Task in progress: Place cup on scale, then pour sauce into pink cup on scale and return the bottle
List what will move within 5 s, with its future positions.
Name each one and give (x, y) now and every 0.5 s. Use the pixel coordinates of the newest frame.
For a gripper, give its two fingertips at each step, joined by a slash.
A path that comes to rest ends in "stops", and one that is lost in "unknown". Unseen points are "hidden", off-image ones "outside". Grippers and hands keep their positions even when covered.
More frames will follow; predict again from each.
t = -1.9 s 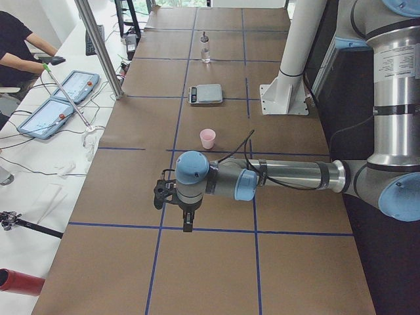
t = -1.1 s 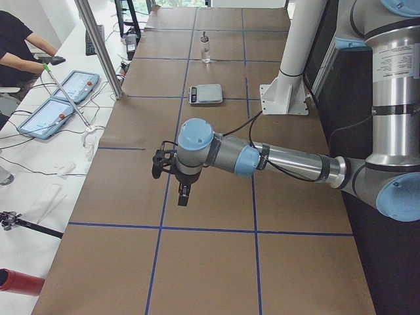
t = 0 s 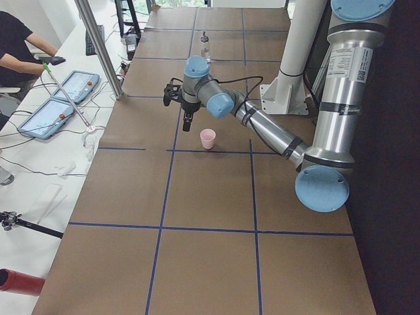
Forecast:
pink cup: (207, 138) (207, 138) (207, 138) (207, 138) (207, 138) (208, 138) (208, 138) (206, 121) (204, 101) (201, 81) (203, 80)
robot's left gripper: (186, 130)/(189, 113) (197, 140)/(197, 125) (202, 146)/(202, 132) (207, 149)/(207, 135) (208, 149)/(208, 137) (208, 147)/(208, 141) (209, 144)/(209, 142) (212, 132)/(212, 132) (209, 102)/(209, 101) (204, 83)/(204, 82) (204, 83)/(204, 83)

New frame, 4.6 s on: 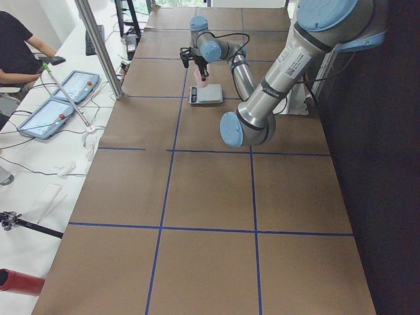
pink cup: (201, 78) (203, 80) (205, 83) (207, 85) stops
robot's left gripper: (204, 81)/(204, 81) (204, 84)/(204, 83) (208, 87)/(208, 87) (210, 88)/(209, 85) (210, 86)/(206, 74) (209, 84)/(205, 71) (200, 91)/(199, 77) (181, 112)/(186, 99) (159, 150)/(174, 138) (151, 192)/(168, 178) (152, 202)/(169, 187)
robot's right gripper: (209, 7)/(208, 4) (209, 7)/(208, 4) (208, 7)/(208, 3) (208, 7)/(207, 3) (207, 5)/(206, 2) (212, 1)/outside (215, 20)/(215, 14) (221, 34)/(221, 27) (220, 44)/(220, 38) (217, 49)/(217, 43) (214, 51)/(214, 45)

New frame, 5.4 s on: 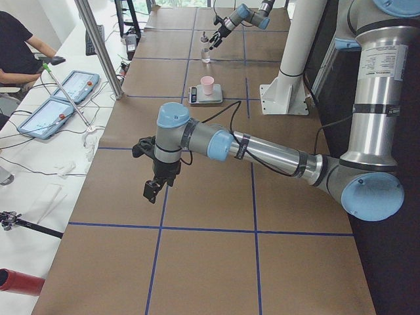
robot's left gripper: (152, 202)/(169, 187) (152, 201)/(169, 186) (152, 201)/(169, 186) (152, 200)/(169, 185) (152, 199)/(169, 184) (154, 200)/(170, 184) (156, 203)/(172, 187) (166, 210)/(181, 192) (169, 227)/(183, 208) (172, 235)/(184, 215) (173, 240)/(185, 220)
robot's right gripper: (214, 53)/(214, 46) (211, 55)/(211, 48) (210, 57)/(210, 50) (209, 58)/(209, 51) (207, 55)/(207, 50) (205, 48)/(205, 43) (203, 52)/(202, 44) (207, 60)/(204, 50) stops

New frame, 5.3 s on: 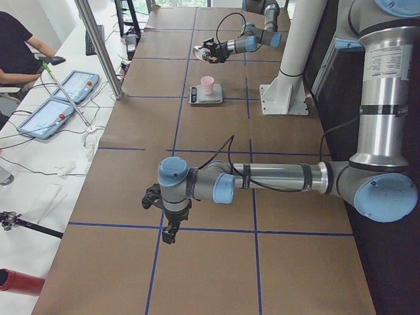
clear glass sauce bottle: (201, 53) (199, 53) (197, 54) (197, 52) (196, 51) (196, 50) (196, 49) (196, 49) (197, 50) (197, 50) (194, 46)
robot's right gripper: (204, 61)/(201, 52) (201, 62)/(198, 52) (198, 58)/(196, 50) (198, 55)/(195, 48) (197, 53)/(195, 47) (196, 50)/(194, 45) (196, 49)/(194, 44) (197, 52)/(195, 45) (198, 57)/(195, 48) (199, 60)/(196, 50) (201, 56)/(198, 45)

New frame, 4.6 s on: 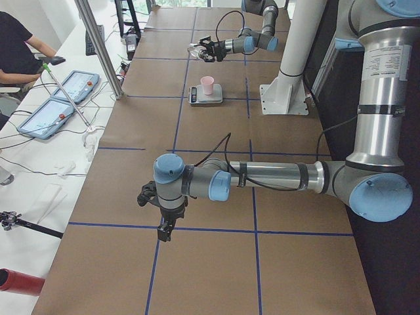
clear glass sauce bottle: (197, 51) (193, 45) (190, 40) (189, 38) (193, 38) (196, 40) (198, 45) (199, 47) stops
robot's left gripper: (168, 238)/(181, 218) (167, 238)/(180, 217) (166, 235)/(179, 215) (164, 232)/(178, 212) stops
robot's right gripper: (199, 59)/(197, 49) (201, 56)/(198, 45) (195, 51)/(194, 42) (188, 44)/(188, 36) (192, 44)/(194, 38) (198, 49)/(200, 44) (201, 54)/(203, 49) (201, 56)/(203, 51) stops

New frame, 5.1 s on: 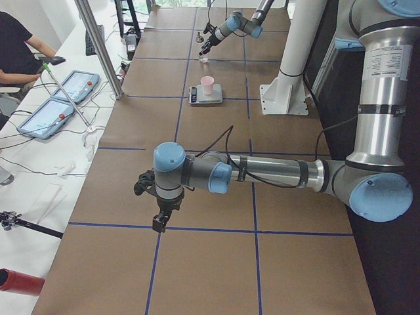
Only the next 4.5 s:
robot's right gripper: (204, 58)/(206, 52) (204, 58)/(206, 52) (205, 59)/(208, 51) (212, 58)/(215, 50) (219, 53)/(221, 45) (226, 46)/(228, 39) (225, 35)/(228, 28) (214, 12)/(216, 6) outside outside

